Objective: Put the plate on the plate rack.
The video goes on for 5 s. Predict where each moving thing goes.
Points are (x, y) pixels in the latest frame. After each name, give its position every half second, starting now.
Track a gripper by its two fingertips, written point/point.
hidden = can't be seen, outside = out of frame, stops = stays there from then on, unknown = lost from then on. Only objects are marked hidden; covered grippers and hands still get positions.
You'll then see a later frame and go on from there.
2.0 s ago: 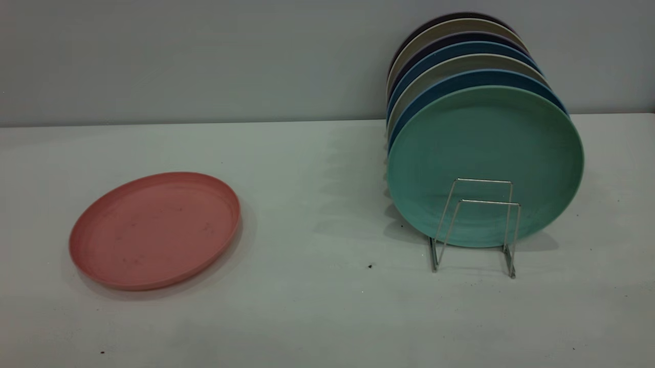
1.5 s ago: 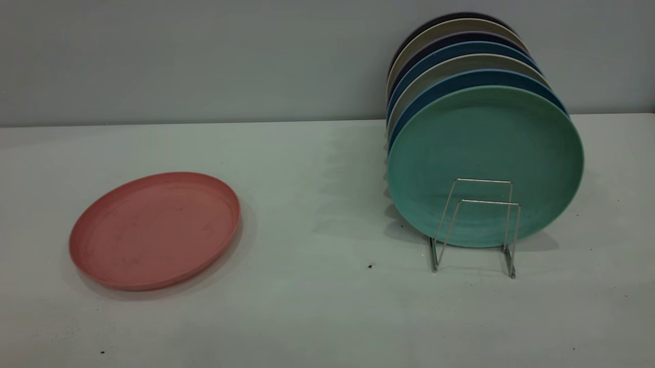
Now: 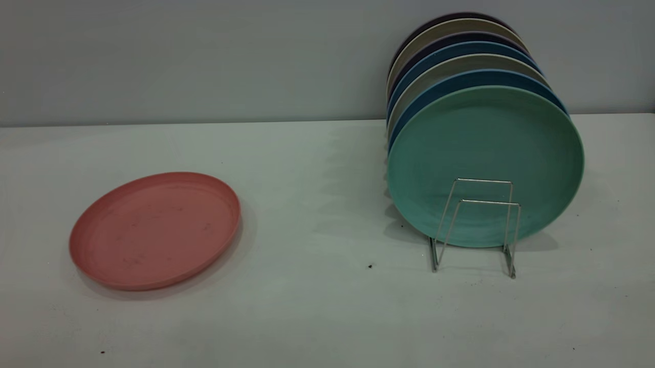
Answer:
pink plate: (156, 230) (156, 230) (156, 230) (156, 230) (156, 230) (155, 231) (153, 233) (152, 234) (159, 239) (172, 246) (179, 253)
robot's left gripper: outside outside outside outside (2, 222)/(35, 220) (34, 225)/(64, 223) (47, 235)/(76, 233) (72, 242)/(89, 240) (83, 229)/(88, 229) (110, 185)/(112, 186) (145, 176)/(146, 176)
robot's right gripper: outside outside outside outside (626, 154)/outside (582, 136)/(611, 129) (576, 137)/(605, 130) (576, 136)/(605, 129) (576, 138)/(605, 131) (580, 165)/(605, 153) (515, 162)/(542, 151)

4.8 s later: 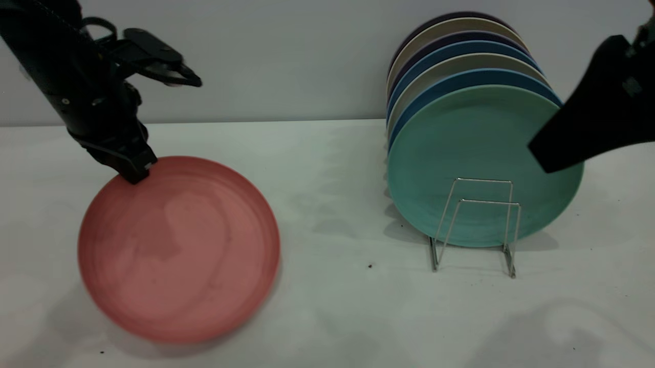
pink plate: (179, 249) (180, 259) (220, 256) (255, 262) (280, 263) (300, 265) (318, 267) (337, 270) (386, 235) (446, 192) (497, 164)
robot's left gripper: (137, 174)/(138, 175) (147, 170)/(148, 171) (189, 149)/(190, 150) (221, 157)/(221, 158) (246, 158)/(246, 159) (255, 156)/(256, 157) (247, 159)/(255, 177) (155, 143)/(190, 167) (114, 127)/(141, 136) (125, 151)/(151, 157) (130, 178)/(156, 183)
robot's right gripper: (544, 156)/(569, 143) (464, 174)/(492, 169) (412, 192)/(443, 192) (387, 200)/(418, 203) (361, 218)/(392, 218) (357, 229)/(365, 229) (363, 234)/(367, 234) (383, 254)/(388, 252) (417, 163)/(422, 159) (489, 139)/(491, 133) (516, 91)/(517, 84)

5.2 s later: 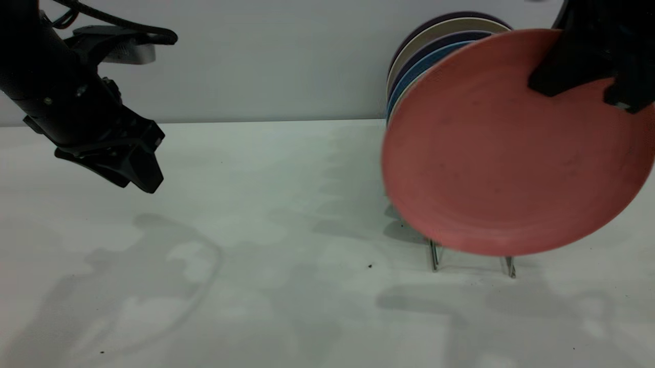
pink plate: (520, 142) (525, 108) (521, 95) (507, 117) (497, 154) (489, 175) (493, 188) stops
robot's left gripper: (131, 179)/(157, 185) (133, 175)/(158, 180) (133, 172)/(159, 178) (133, 173)/(159, 178) (133, 172)/(159, 178) (133, 172)/(159, 178) (133, 172)/(159, 178) (130, 185)/(155, 190) (98, 109)/(125, 114) outside outside
robot's right gripper: (541, 84)/(541, 76) (544, 52)/(545, 44) (539, 39)/(539, 30) (523, 63)/(523, 55) (508, 106)/(508, 98) (500, 126)/(500, 116) (504, 131)/(506, 101) (524, 82)/(534, 53) (510, 22)/(533, 7) outside outside

